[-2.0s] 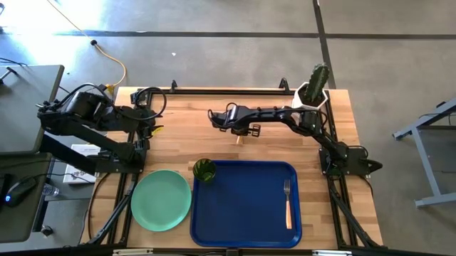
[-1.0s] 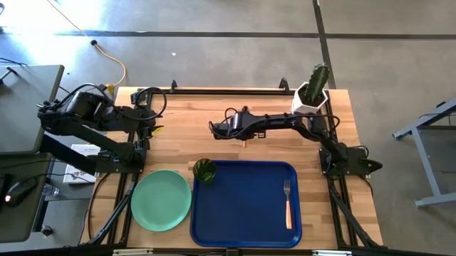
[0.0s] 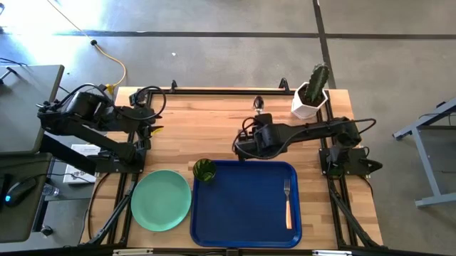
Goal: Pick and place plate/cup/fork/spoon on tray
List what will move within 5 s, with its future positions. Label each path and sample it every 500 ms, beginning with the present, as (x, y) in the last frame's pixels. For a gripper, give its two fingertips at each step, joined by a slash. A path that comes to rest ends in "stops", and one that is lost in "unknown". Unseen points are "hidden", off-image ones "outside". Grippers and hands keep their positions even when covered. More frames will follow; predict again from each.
spoon with orange handle: (259, 119) (269, 138) (283, 160) (286, 178) (282, 192) (280, 203) (280, 208) stops
robot's left gripper: (162, 118)/(163, 126) (162, 118)/(164, 126) (164, 119)/(165, 127) (167, 121)/(169, 128) stops
robot's right gripper: (259, 128)/(260, 128) (270, 146)/(271, 146) (283, 167)/(285, 167) (286, 185)/(287, 185) (282, 198)/(283, 198) (280, 209)/(281, 209) (281, 213)/(282, 213) stops

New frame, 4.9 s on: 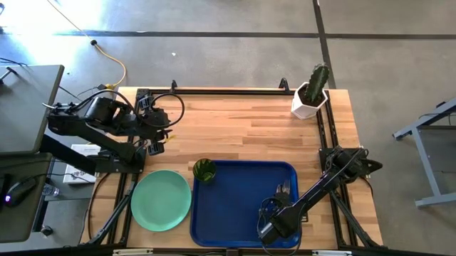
robot's left gripper: (170, 122)/(172, 130) (171, 122)/(172, 130) (170, 122)/(172, 130) (171, 124)/(172, 132) (163, 127)/(165, 136) (160, 144)/(161, 154) (163, 156)/(162, 166) (167, 162)/(167, 171) stops
robot's right gripper: (281, 214)/(285, 214) (281, 215)/(287, 215) (278, 213)/(284, 212) (271, 198)/(278, 197) (260, 181)/(267, 180) (261, 159)/(267, 157) (264, 142)/(270, 139) (264, 136)/(270, 134) stops

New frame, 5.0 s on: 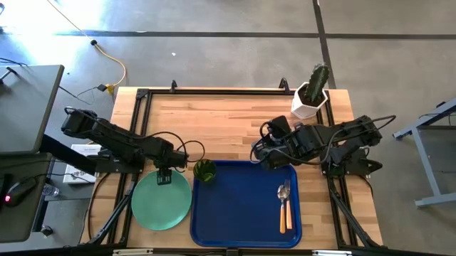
mint green plate: (162, 200) (162, 197) (164, 196) (164, 192) (165, 186) (167, 171) (169, 152) (171, 137) (177, 128) (190, 112) (203, 112)
robot's left gripper: (166, 164)/(166, 173) (166, 166)/(167, 169) (166, 167)/(166, 168) (165, 164)/(165, 164) (164, 156)/(164, 156) (164, 143)/(164, 143) (162, 126)/(162, 127) (163, 112)/(163, 113) (166, 107)/(166, 107) (170, 89)/(170, 89) (177, 88)/(177, 88)
robot's right gripper: (264, 136)/(270, 133) (264, 136)/(270, 133) (264, 136)/(270, 133) (264, 136)/(270, 133) (264, 136)/(270, 133) (264, 135)/(270, 133) (264, 136)/(270, 133) (263, 136)/(270, 133) (263, 136)/(270, 133) (263, 134)/(269, 131) (264, 125)/(270, 122)

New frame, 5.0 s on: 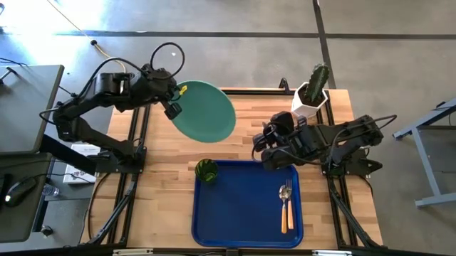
mint green plate: (203, 112) (214, 104) (218, 103) (220, 104) (221, 104) (221, 105) (222, 107) (226, 107) (236, 112) (248, 126) (261, 139)
robot's left gripper: (177, 88)/(177, 88) (184, 83)/(184, 83) (189, 84)/(189, 84) (189, 85)/(189, 85) (190, 86)/(190, 86) (193, 87)/(193, 87) (193, 89)/(195, 91) (192, 88)/(197, 96) (190, 92)/(194, 102) stops
robot's right gripper: (264, 125)/(270, 122) (257, 114)/(263, 110) (254, 114)/(260, 109) (248, 105)/(254, 100) (247, 98)/(252, 94) (247, 96)/(248, 95) (248, 96)/(248, 96) (252, 99)/(252, 99) (263, 104)/(263, 104) (271, 116)/(271, 116) (276, 118)/(276, 118)

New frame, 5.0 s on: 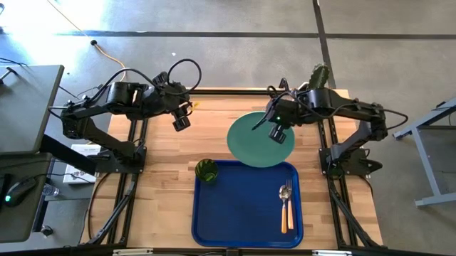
mint green plate: (261, 139) (263, 152) (259, 165) (254, 178) (251, 187) (248, 199) (247, 204) stops
robot's right gripper: (276, 118)/(276, 118) (277, 130)/(277, 130) (275, 145)/(275, 145) (269, 157)/(269, 157) (266, 166)/(266, 166) (262, 179)/(262, 179) (261, 182)/(261, 182) (260, 185)/(260, 185) (260, 185)/(261, 183) (261, 184)/(263, 181) (262, 182)/(265, 179)

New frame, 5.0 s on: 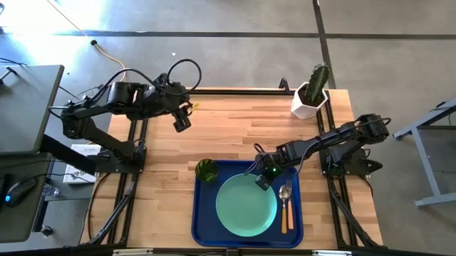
robot's left gripper: (187, 95)/(192, 104) (181, 102)/(184, 110) (178, 118)/(181, 125) (177, 130)/(179, 138) (176, 143)/(175, 151) (177, 149)/(176, 157) stops
robot's right gripper: (262, 182)/(265, 179) (258, 178)/(260, 174) (251, 158)/(250, 153) (255, 140)/(255, 136) (255, 131)/(255, 128) (258, 128)/(256, 125) (281, 120)/(278, 115) (297, 127)/(295, 122) (301, 137)/(300, 132) (289, 145)/(288, 141) (287, 145)/(287, 141)

